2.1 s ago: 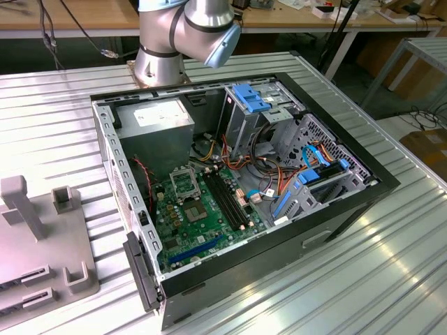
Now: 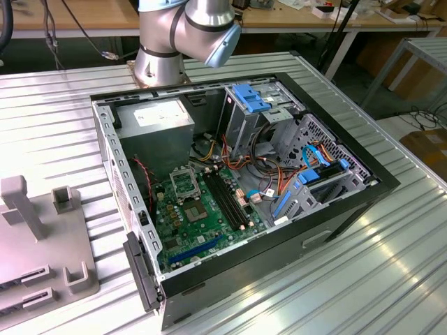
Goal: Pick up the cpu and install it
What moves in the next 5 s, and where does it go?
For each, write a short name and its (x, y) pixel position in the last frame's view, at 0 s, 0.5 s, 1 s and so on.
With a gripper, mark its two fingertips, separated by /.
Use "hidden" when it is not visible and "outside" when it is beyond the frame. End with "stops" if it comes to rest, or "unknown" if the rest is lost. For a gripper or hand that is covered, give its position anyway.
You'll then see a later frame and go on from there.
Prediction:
gripper: outside outside outside outside outside outside outside (1, 156)/outside (5, 155)/outside (8, 155)/outside (11, 154)/outside

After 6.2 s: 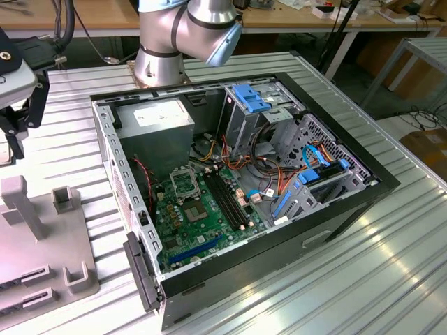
silver square CPU chip: (0, 156) (2, 155) (4, 155) (6, 154) (8, 153) (10, 153) (13, 152) (15, 152) (18, 151) (20, 151) (24, 150)
gripper: (17, 153)/outside (20, 152)/outside (23, 152)/outside (26, 151)/outside (29, 151)/outside (31, 150)/outside (34, 150)/outside (37, 149)/outside (39, 149)/outside (42, 148)/(3, 154) (46, 147)/(7, 154)

